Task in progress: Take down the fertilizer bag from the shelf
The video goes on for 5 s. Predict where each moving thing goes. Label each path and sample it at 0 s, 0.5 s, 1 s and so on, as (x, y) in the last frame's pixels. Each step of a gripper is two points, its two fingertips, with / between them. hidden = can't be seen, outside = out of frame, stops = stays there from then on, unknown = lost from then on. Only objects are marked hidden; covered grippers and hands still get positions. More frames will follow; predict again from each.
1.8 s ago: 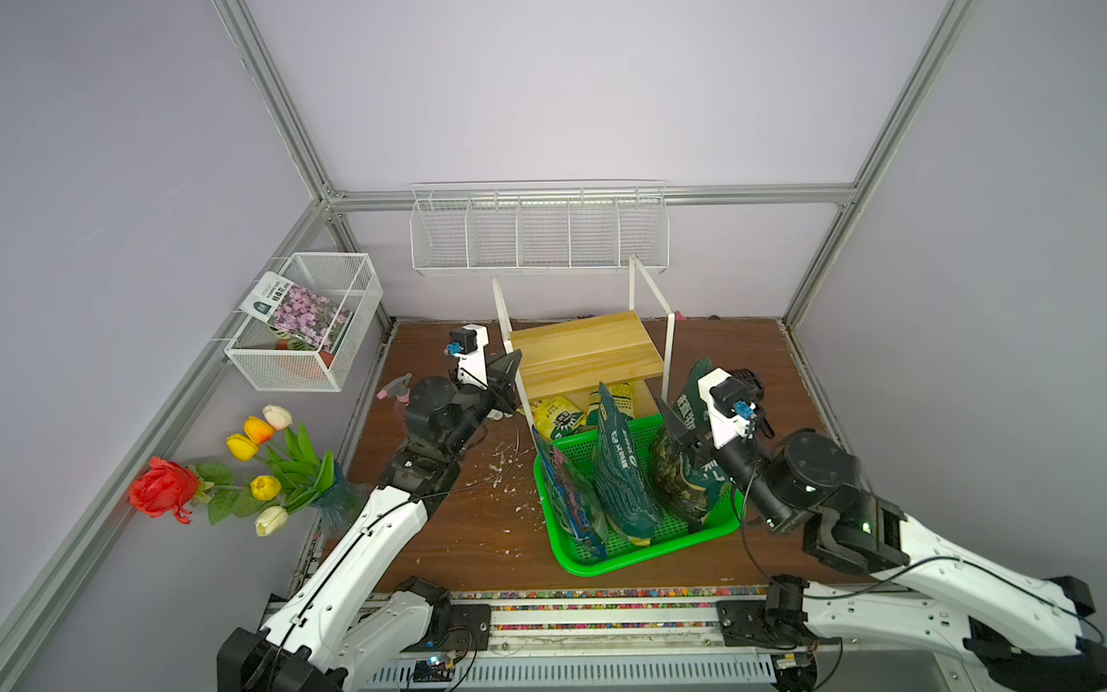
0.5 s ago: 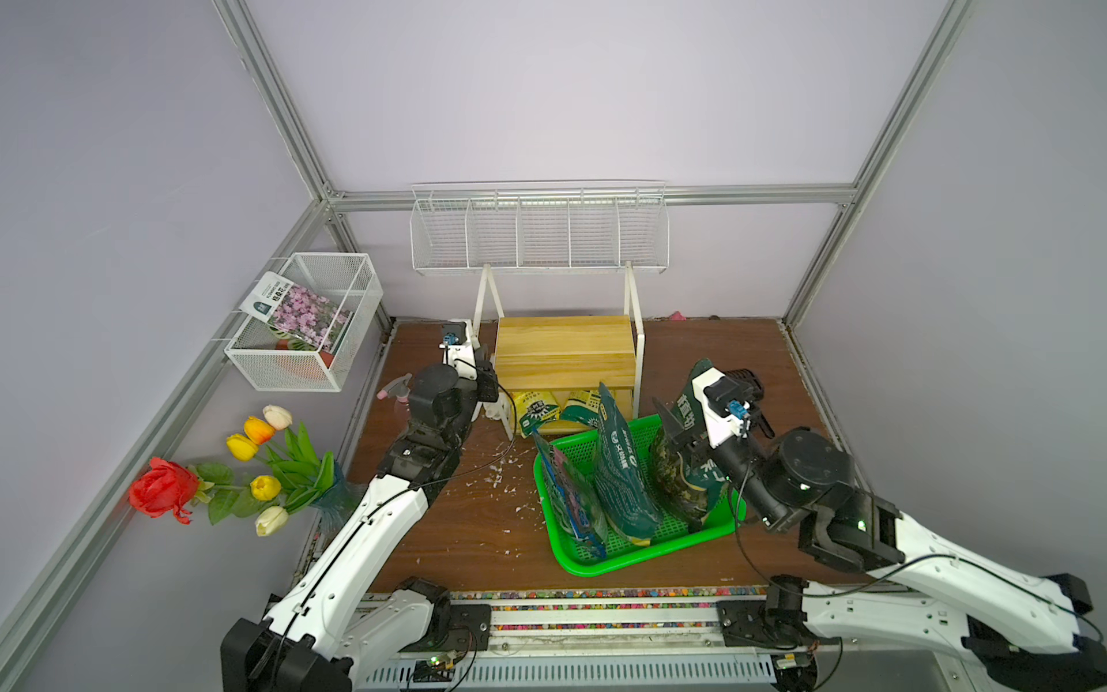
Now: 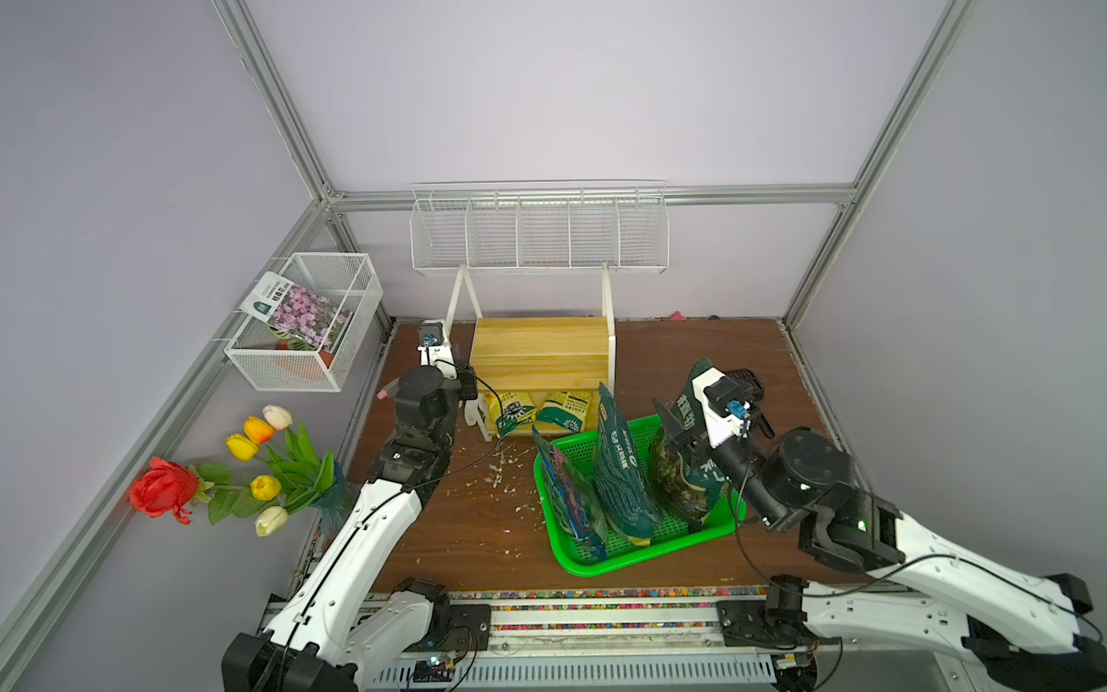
robot's left gripper: (447, 347)/(452, 347) (415, 350)/(448, 347) (427, 406)/(466, 394) (475, 463)/(489, 444) (482, 449)/(490, 428) (494, 435)/(494, 422) (493, 425)/(492, 423) (495, 435)/(495, 432) (494, 444)/(495, 434) (494, 440)/(494, 439) (493, 448)/(493, 448)

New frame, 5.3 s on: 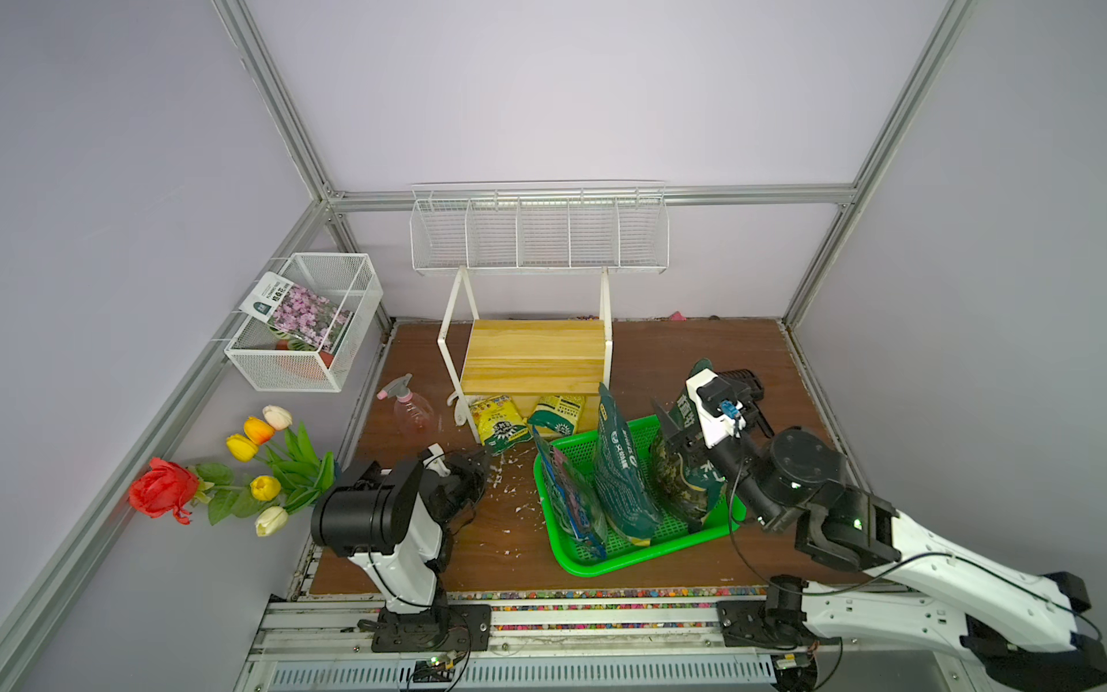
small yellow-green fertilizer bag: (498, 424) (481, 424) (482, 418) (487, 406) (494, 405) (501, 409) (512, 413) (576, 368) (635, 387) (663, 426) (656, 464)
robot's left gripper: (492, 449)/(492, 449) (466, 412)/(466, 412) (464, 418)/(464, 418) (464, 382)/(464, 382) (491, 384)/(491, 384) (492, 382)/(492, 382) (479, 377)/(495, 370) (475, 380)/(496, 367) (483, 391)/(509, 377) stops
robot's right gripper: (652, 399)/(698, 372) (641, 404)/(685, 374) (612, 409)/(650, 371) (545, 430)/(575, 378) (502, 439)/(526, 384) (510, 403)/(510, 403) (515, 411)/(516, 410) (602, 368)/(603, 367) (674, 375)/(675, 375) (677, 427)/(678, 426) (666, 459)/(667, 459)

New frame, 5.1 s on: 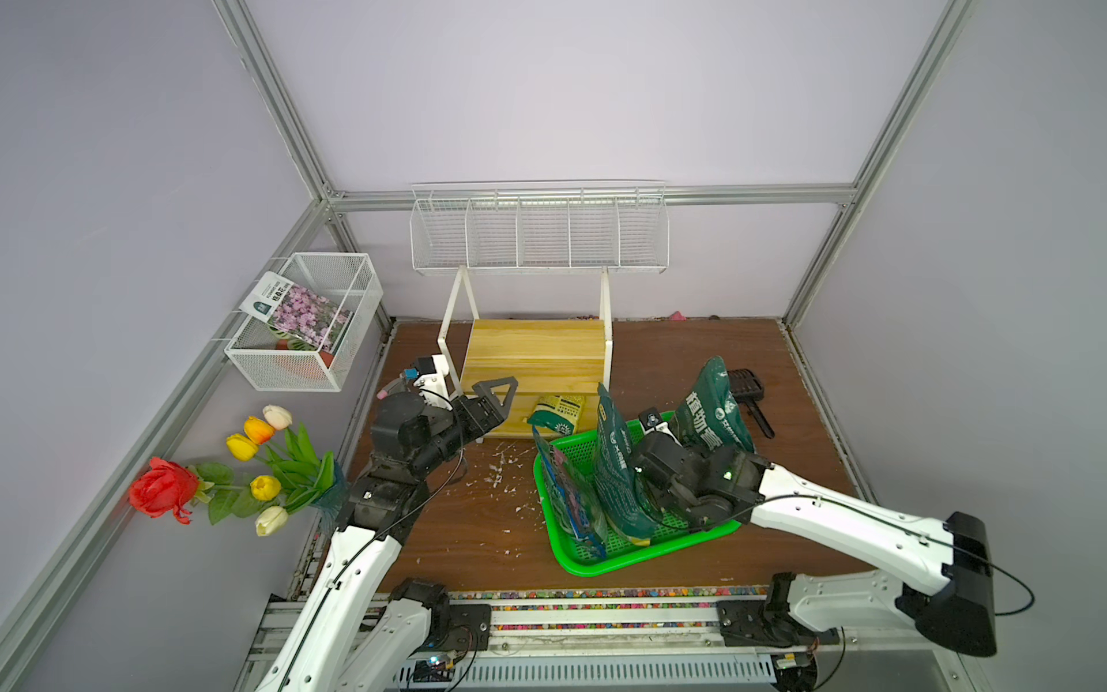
robot's left gripper: (488, 398)/(515, 382) (489, 417)/(515, 399) (492, 447)/(514, 427) (503, 451)/(521, 432) (518, 429)/(531, 415) (524, 425)/(533, 414) (523, 422)/(532, 411) (529, 412)/(532, 408) (521, 410)/(521, 410) (522, 414)/(529, 406) (532, 422)/(540, 414)
robot's right gripper: (665, 462)/(665, 461) (653, 458)/(676, 450) (663, 408)/(697, 395) (650, 405)/(688, 389) (660, 406)/(700, 390) (658, 409)/(699, 392) stops

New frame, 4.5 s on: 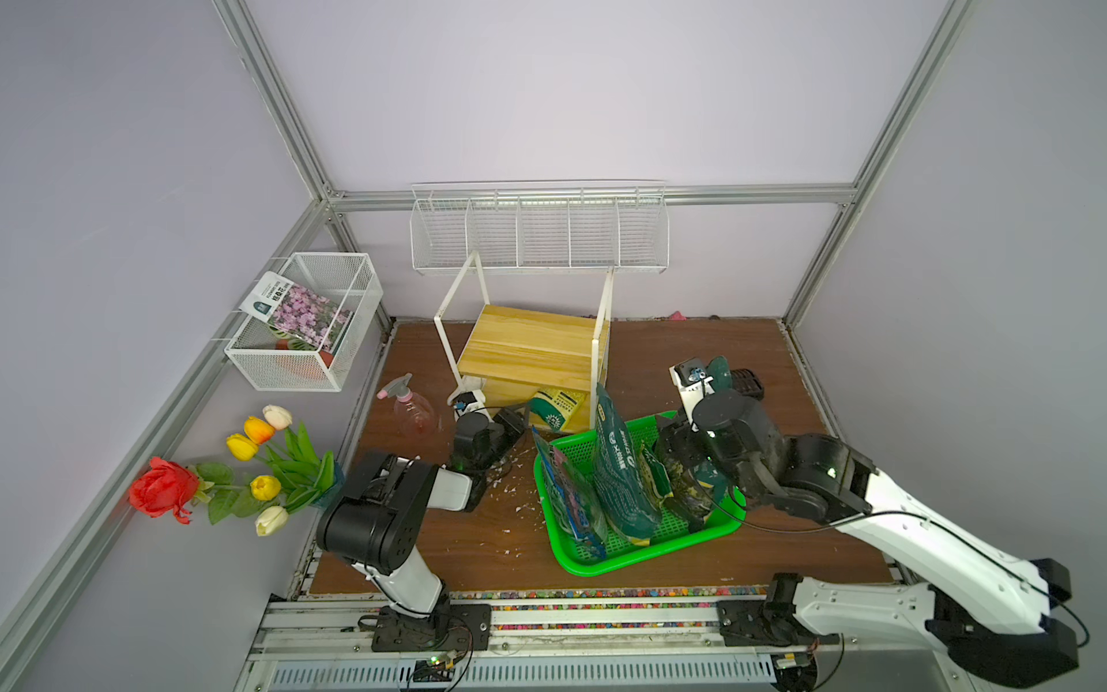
small yellow-green fertilizer bag: (552, 408) (552, 408) (552, 407) (552, 407) (547, 410) (536, 414) (515, 425) (498, 429) (490, 413) stops
robot's left gripper: (522, 414)/(529, 406) (532, 422)/(540, 414) (538, 409)/(546, 400) (541, 407)/(548, 399) (542, 409)/(542, 409) (526, 410)/(526, 409) (513, 411)/(513, 410) (495, 414)/(495, 414) (493, 395)/(494, 395) stops
robot's right gripper: (658, 417)/(700, 398) (661, 417)/(703, 399) (661, 417)/(705, 398) (663, 416)/(706, 398) (663, 416)/(707, 398) (662, 416)/(705, 398) (655, 417)/(695, 395) (605, 429)/(639, 393) (528, 451)/(555, 401) (494, 438)/(518, 392) (495, 420)/(507, 400)

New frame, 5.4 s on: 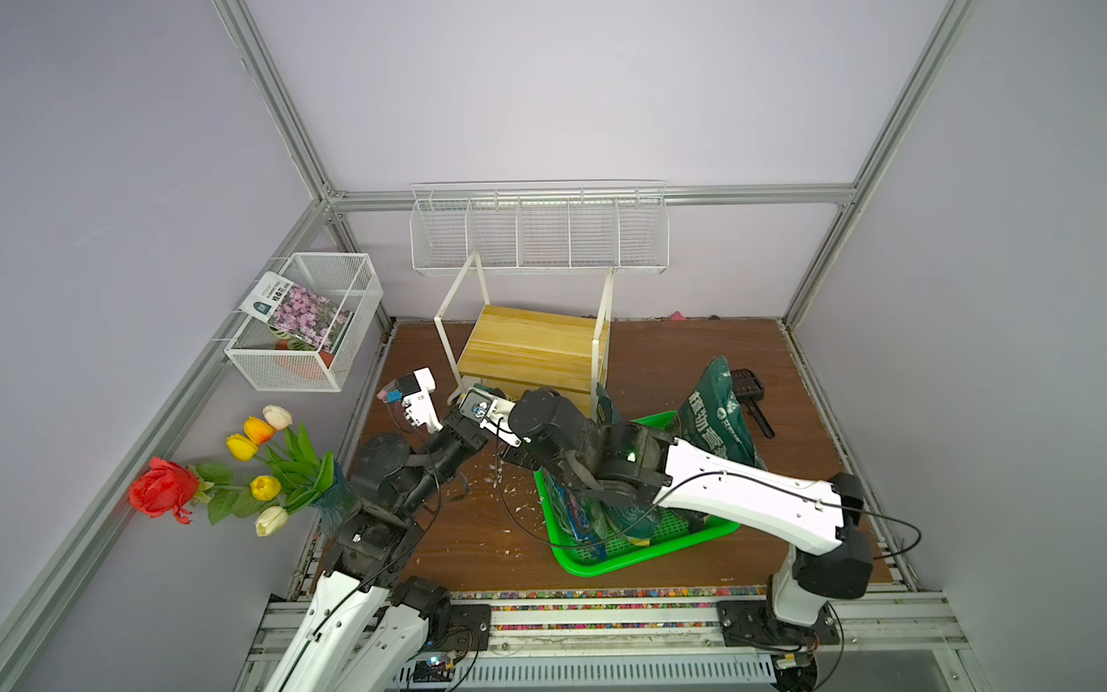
small yellow-green fertilizer bag: (495, 410) (502, 405) (546, 386) (614, 376) (671, 388) (675, 428) (668, 451) (665, 473) hidden (662, 479) (662, 479)
robot's left gripper: (499, 393)/(501, 392) (471, 386)/(491, 373) (456, 386)/(478, 371) (473, 396)/(495, 379) (481, 398)/(501, 379) (484, 398)/(504, 380) (491, 398)/(512, 379) (490, 398)/(510, 379) (478, 399)/(500, 381) (468, 404)/(498, 386) (453, 400)/(489, 384)
robot's right gripper: (503, 409)/(505, 406) (510, 401)/(512, 398) (554, 384)/(557, 381) (624, 366)/(627, 364) (687, 384)/(690, 383) (692, 424)/(694, 423) (675, 452)/(677, 452) (674, 482)/(676, 481) (664, 482)/(666, 482) (656, 434)/(686, 427) (747, 363)/(787, 367)

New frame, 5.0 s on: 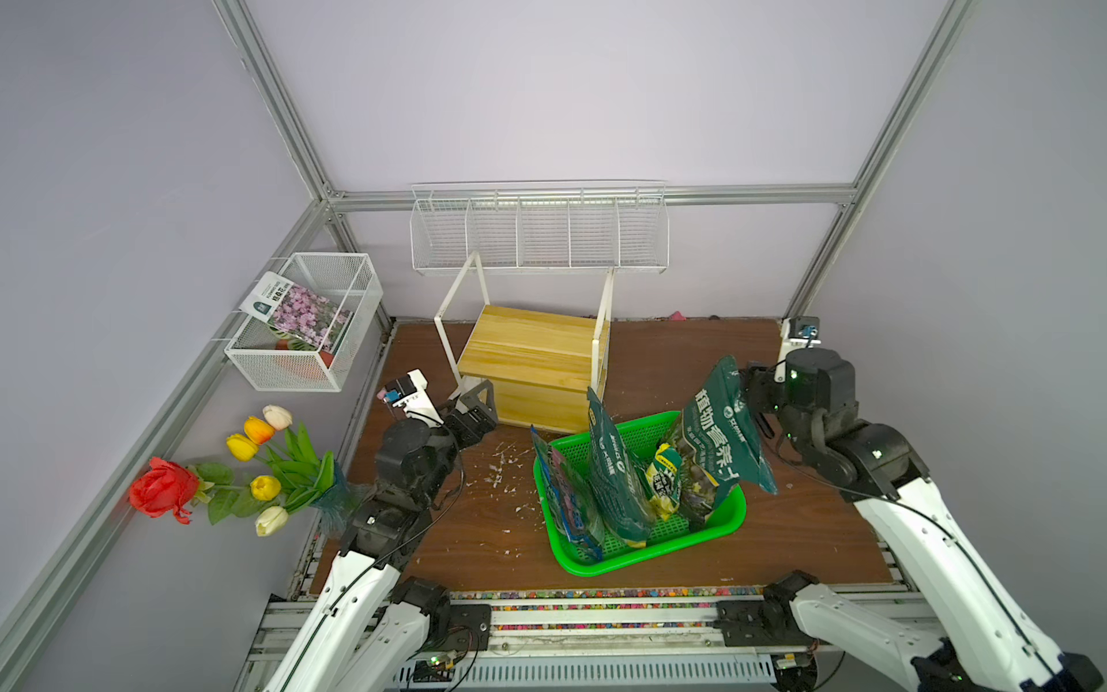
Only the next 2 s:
robot's left gripper: (453, 400)/(489, 384) (424, 412)/(468, 399) (403, 429)/(446, 416) (421, 418)/(463, 413) (416, 410)/(458, 404)
robot's right gripper: (747, 363)/(787, 367) (762, 392)/(798, 402) (740, 426)/(774, 434) (720, 410)/(762, 414) (720, 409)/(762, 413)

